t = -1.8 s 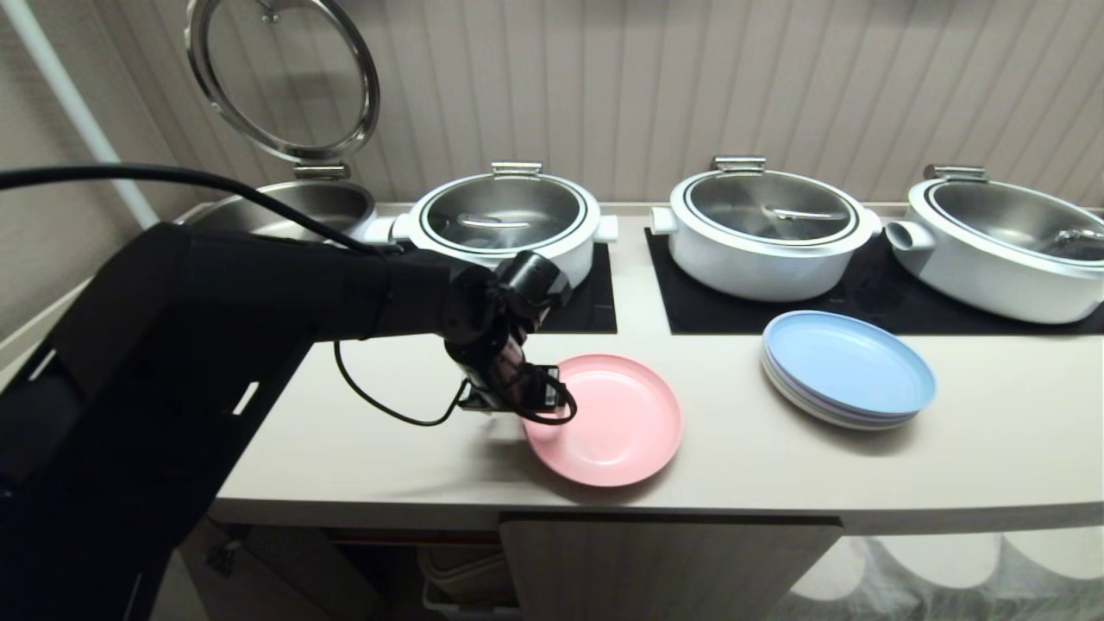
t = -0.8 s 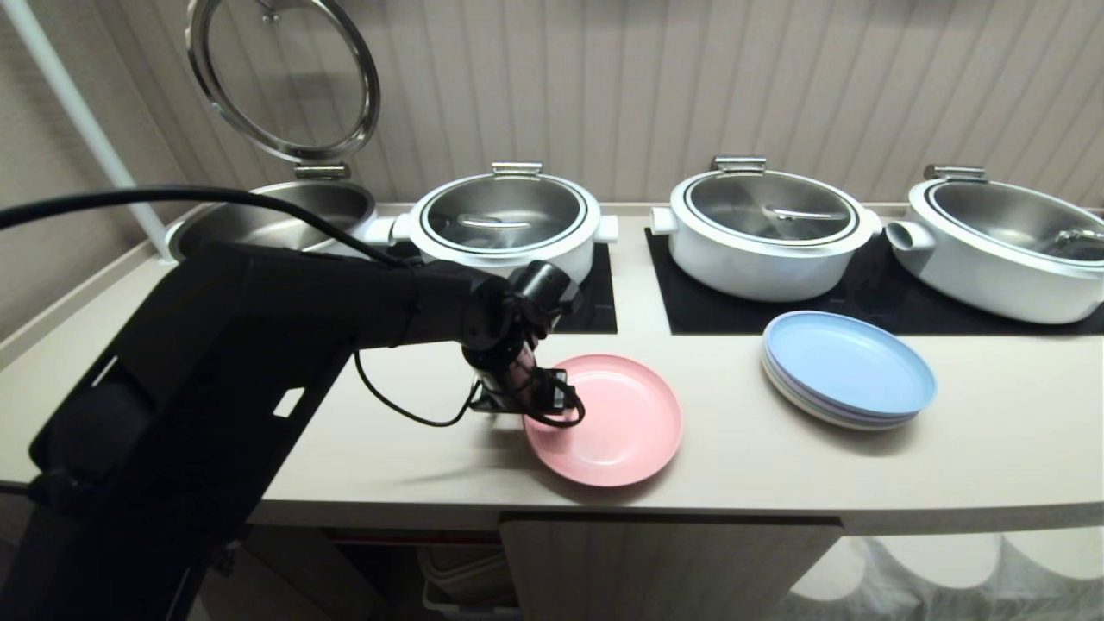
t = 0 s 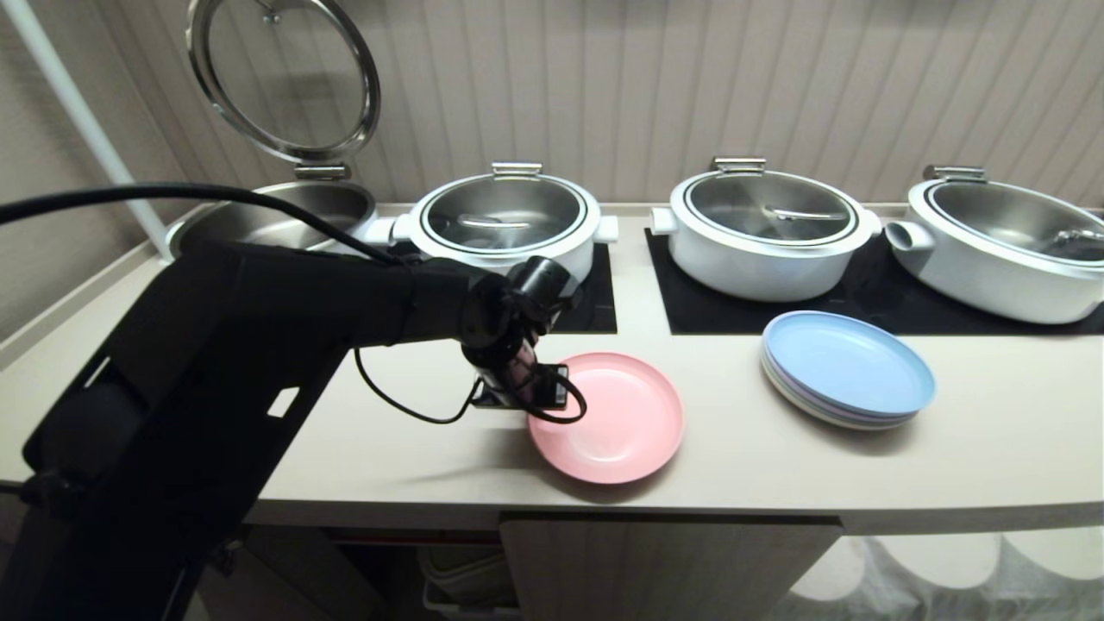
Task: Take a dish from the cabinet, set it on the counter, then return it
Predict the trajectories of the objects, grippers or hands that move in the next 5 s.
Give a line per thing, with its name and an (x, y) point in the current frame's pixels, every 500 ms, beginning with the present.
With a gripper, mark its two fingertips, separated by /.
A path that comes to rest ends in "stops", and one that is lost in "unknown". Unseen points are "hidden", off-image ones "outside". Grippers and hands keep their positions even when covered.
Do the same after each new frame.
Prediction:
pink plate: (605, 417) (605, 417) (602, 409) (585, 411) (560, 420) (536, 435) (511, 458) (487, 481) (459, 512) (427, 552) (394, 598)
robot's left gripper: (517, 404)/(524, 404) (518, 401)/(526, 402) (514, 396)/(521, 396) (499, 392)/(502, 391) (470, 402)/(474, 402) (443, 421)/(447, 420) (421, 446)/(424, 445) (391, 469)/(395, 467) (351, 503)/(355, 501) (305, 554)/(309, 552) (257, 615)/(262, 614)

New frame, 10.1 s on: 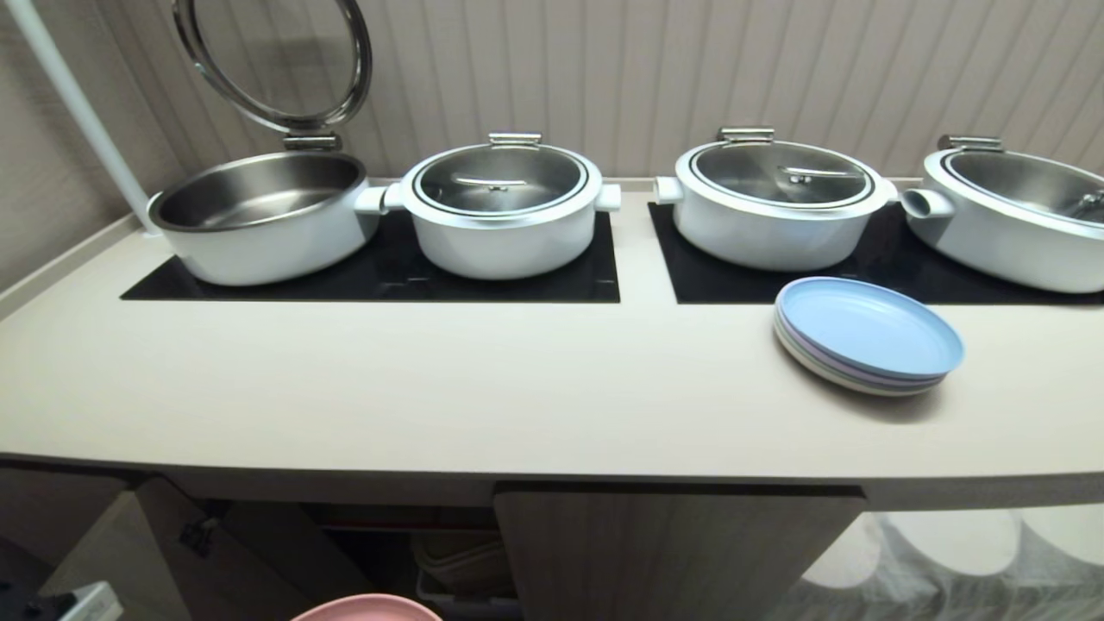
pink plate: (362, 619) (362, 619) (362, 619) (362, 619) (362, 619) (360, 619) (357, 619) (354, 619) (352, 619) (340, 618) (331, 612)

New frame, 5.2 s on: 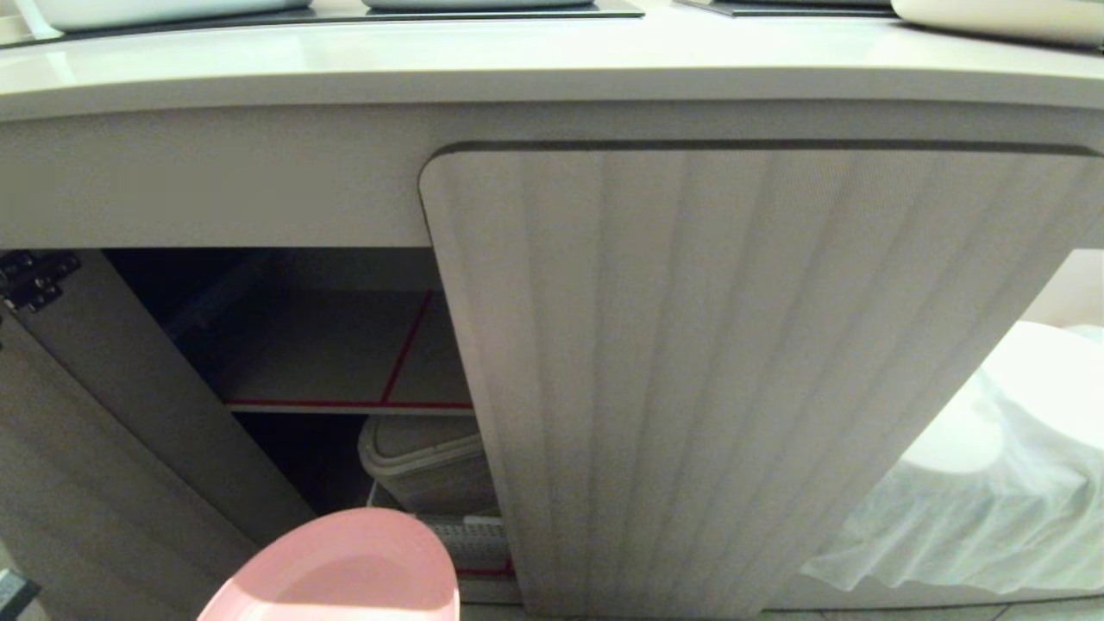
pink plate: (328, 609) (330, 583) (329, 553) (316, 512) (332, 488) (354, 460) (371, 437) (378, 432) (382, 421) (385, 412) (390, 401)
robot's left gripper: outside outside (195, 619)/(199, 616) (190, 574)/(195, 570) (214, 540)/(218, 536) (248, 511)/(252, 507) (272, 490)/(276, 487) (283, 477)/(286, 474) (289, 468)/(292, 464) (301, 458)/(304, 455) (304, 447)/(307, 444)

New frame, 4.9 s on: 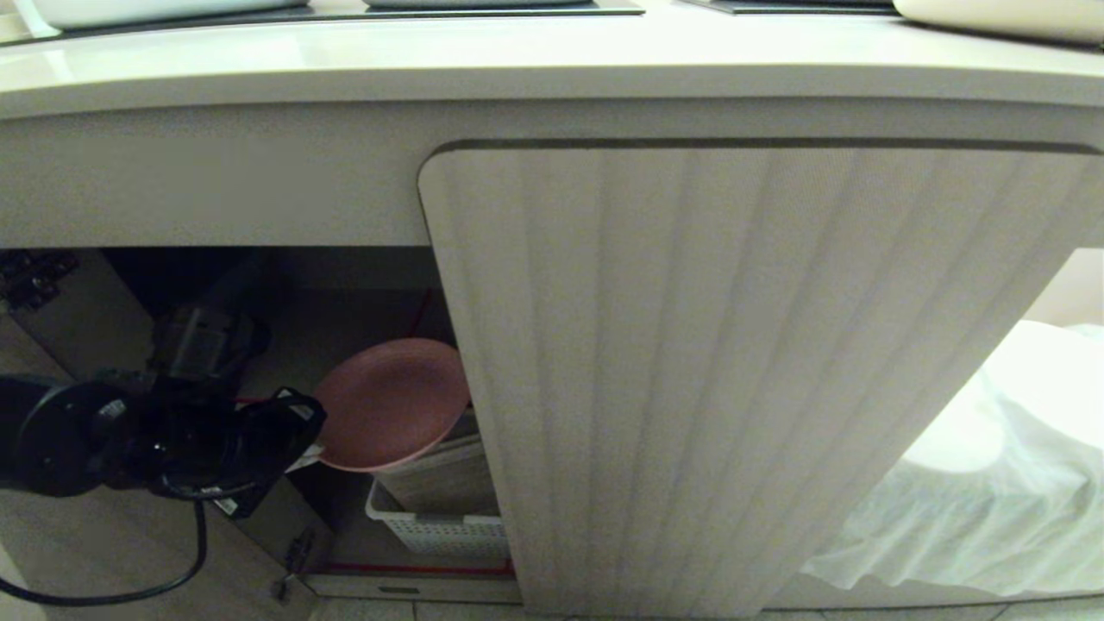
pink plate: (390, 404) (391, 386) (396, 378) (396, 367) (397, 359) (400, 355) (404, 352) stops
robot's left gripper: (304, 450)/(307, 446) (311, 431)/(313, 428) (320, 420)/(322, 417) (320, 410)/(322, 407) (325, 400)/(326, 397) (331, 396)/(333, 393) (337, 390)/(339, 388) (338, 392)/(339, 389) (340, 394)/(341, 392) (342, 398)/(344, 395) (342, 386)/(344, 384)

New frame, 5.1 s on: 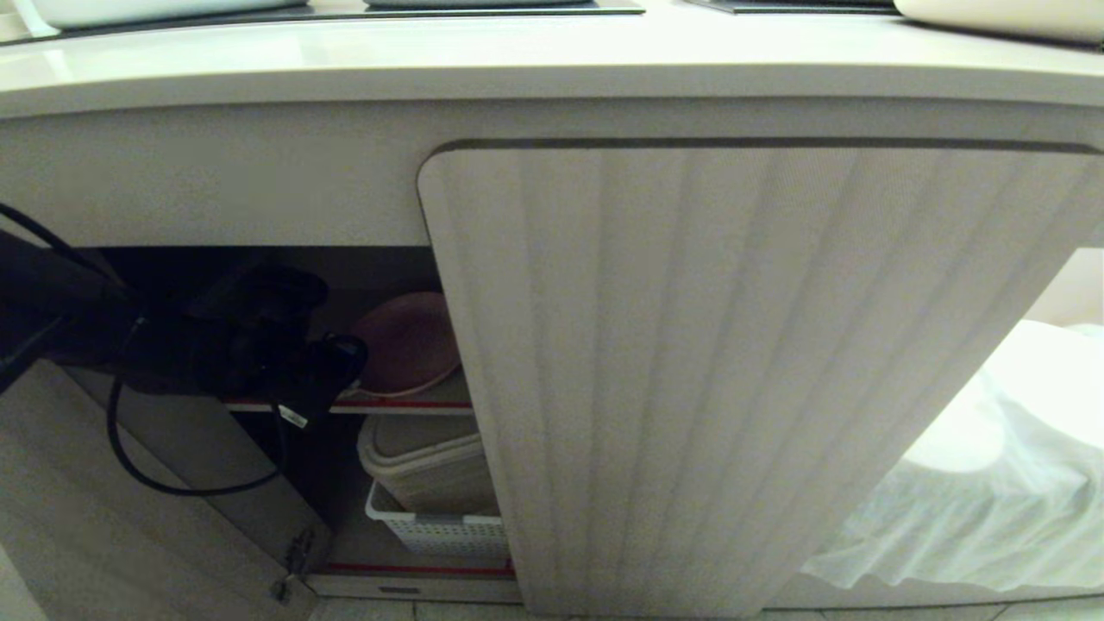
robot's left gripper: (342, 385)/(343, 383) (341, 384)/(343, 381) (342, 383)/(343, 380) (340, 382)/(344, 377) (328, 403)/(354, 361) (321, 414)/(357, 358) (310, 425)/(351, 364) (302, 416)/(347, 356) (290, 426)/(341, 364) (280, 420)/(337, 362) (268, 415)/(332, 363)

